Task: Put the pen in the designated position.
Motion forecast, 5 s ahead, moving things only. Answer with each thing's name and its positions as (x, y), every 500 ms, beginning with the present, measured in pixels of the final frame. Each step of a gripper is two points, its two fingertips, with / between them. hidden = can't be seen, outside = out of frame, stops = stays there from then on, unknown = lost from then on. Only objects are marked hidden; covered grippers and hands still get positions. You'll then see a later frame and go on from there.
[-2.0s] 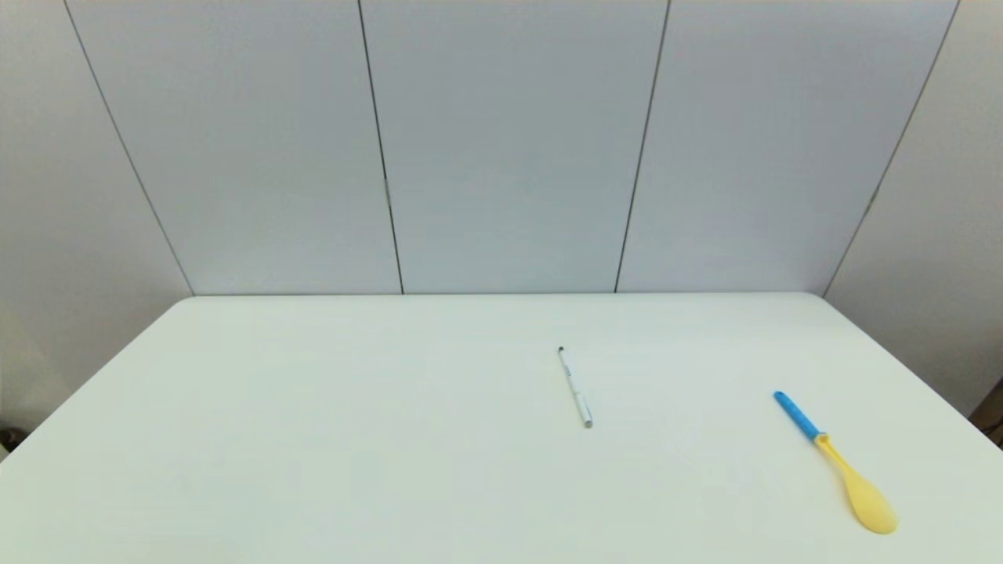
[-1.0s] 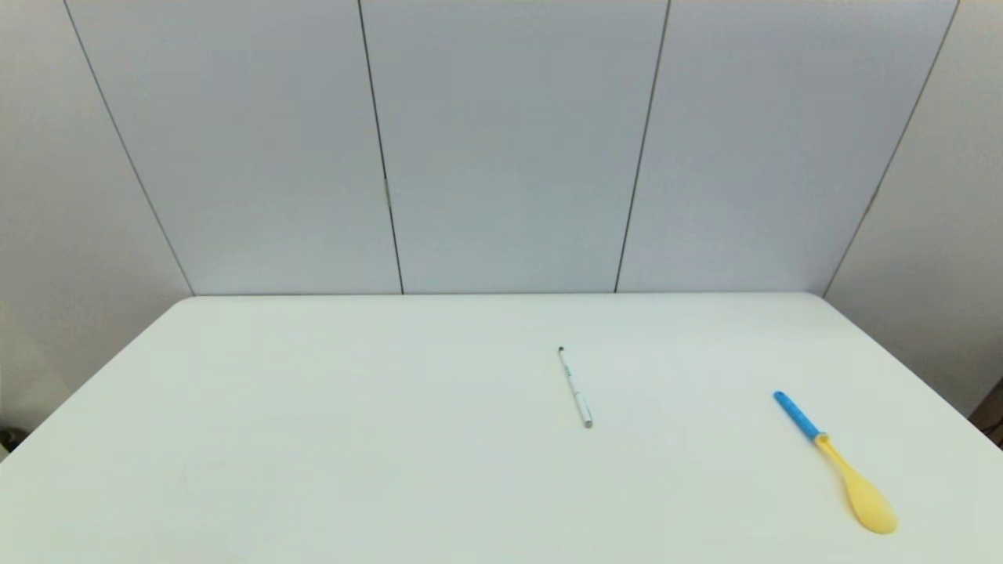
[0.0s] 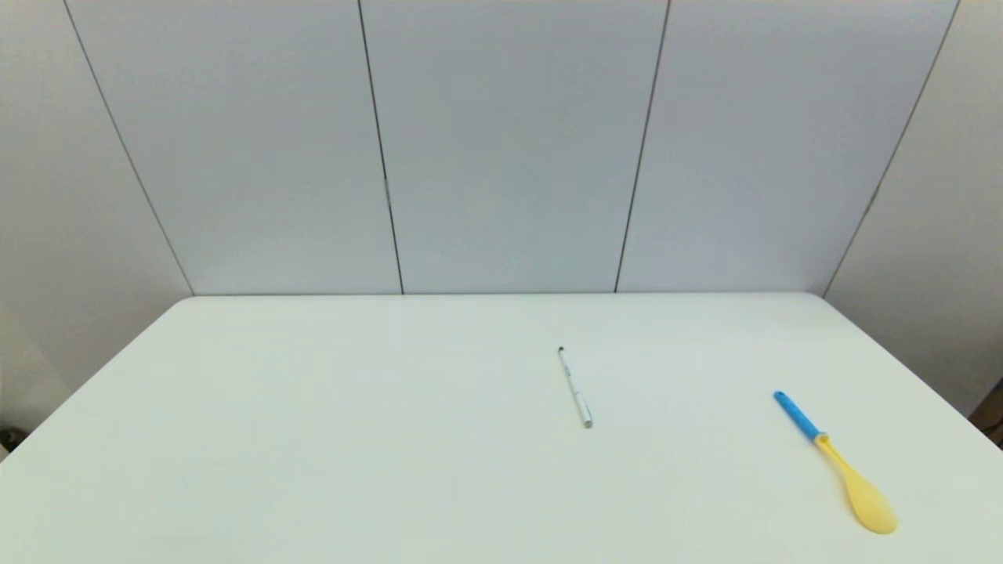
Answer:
black robot gripper: outside outside outside outside outside (853, 245)/(943, 208) (717, 264)/(786, 219) (654, 298)/(711, 251) (625, 310)/(686, 274) (612, 312)/(689, 292) (595, 330)/(673, 314)

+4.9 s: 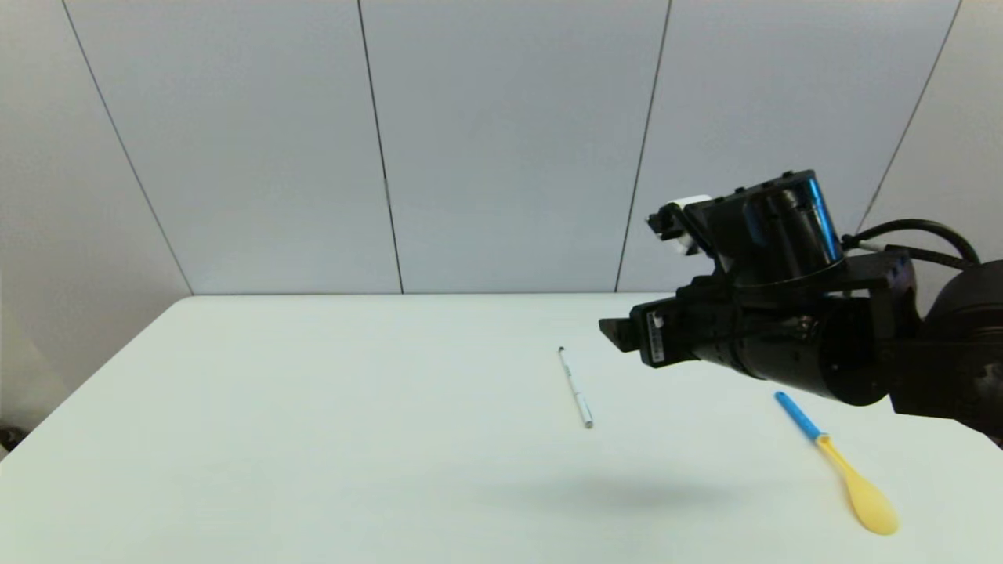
black robot gripper: (600, 324)/(679, 309) (559, 367)/(637, 350) (534, 369)/(614, 359) (533, 363)/(608, 358) (541, 364)/(613, 361) (540, 378)/(612, 374) (534, 387)/(606, 382) (533, 386)/(605, 381) (544, 386)/(597, 382) (561, 387)/(585, 384) (570, 386)/(581, 385)

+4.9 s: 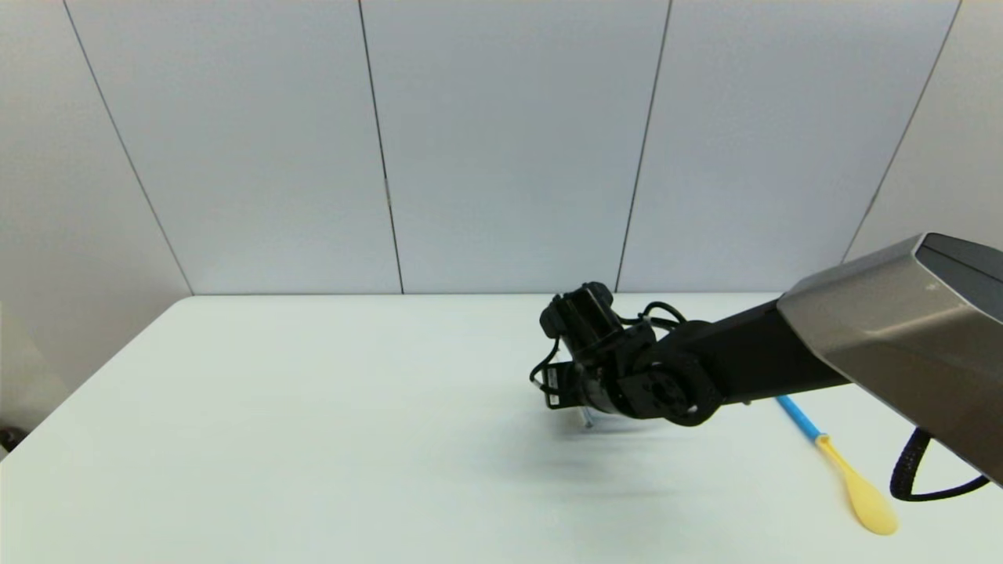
white pen: (575, 387) (585, 382) (607, 349) (669, 312) (784, 296) (881, 291) (886, 290) (915, 313) (909, 339) (898, 359) (889, 383)
black robot gripper: (569, 387)/(580, 385) (578, 382)/(589, 381) (600, 349)/(611, 347) (663, 312)/(674, 309) (778, 296)/(789, 292) (875, 291)/(886, 288) (880, 293)/(891, 288) (909, 315)/(920, 310) (903, 341)/(914, 336) (892, 361)/(902, 356) (883, 384)/(894, 380)

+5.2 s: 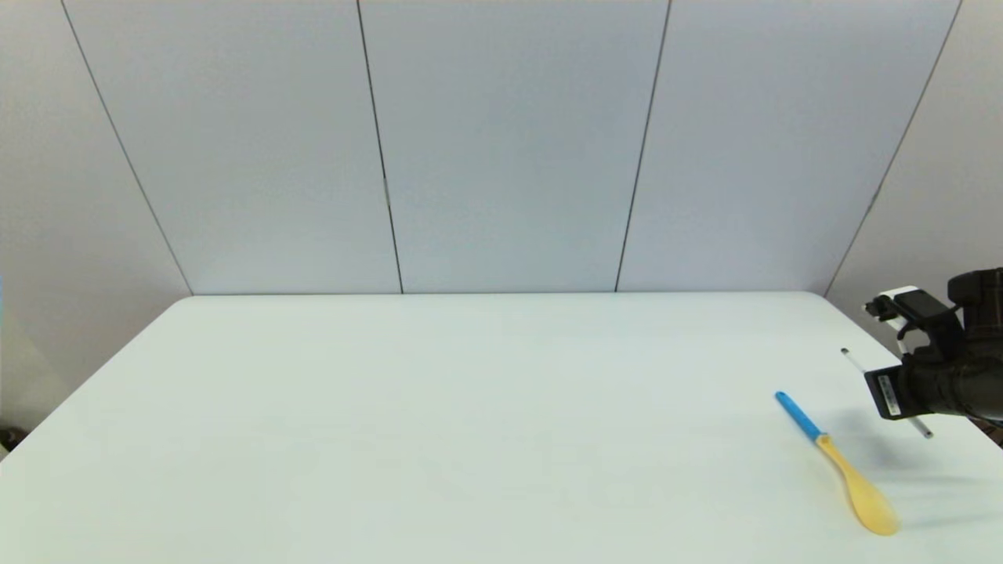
white pen: (887, 393) (883, 400) (874, 405) (870, 409) (867, 413) stops
black robot gripper: (881, 395)/(892, 390) (877, 400)/(888, 397) (868, 405)/(879, 402) (863, 409)/(874, 406) (860, 412)/(871, 409) (858, 415)/(872, 412) (841, 409)/(884, 407) (825, 403)/(896, 402) (815, 363)/(893, 361) (806, 306)/(884, 304) (828, 284)/(907, 282)

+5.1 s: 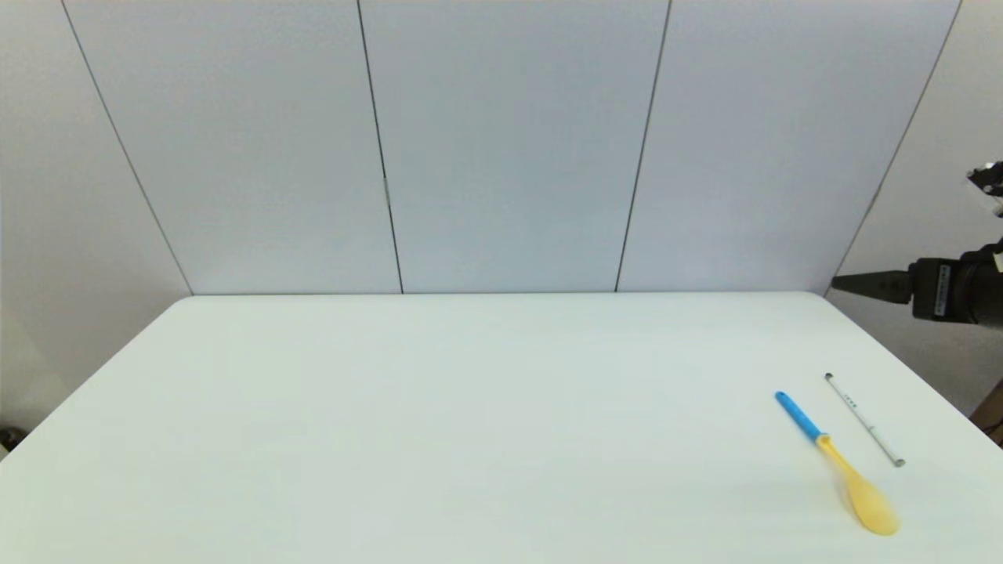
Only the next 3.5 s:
black robot gripper: (832, 282)/(911, 280) (892, 314)/(987, 313) (938, 409)/(998, 404) (980, 501)/(1001, 493) outside outside outside outside

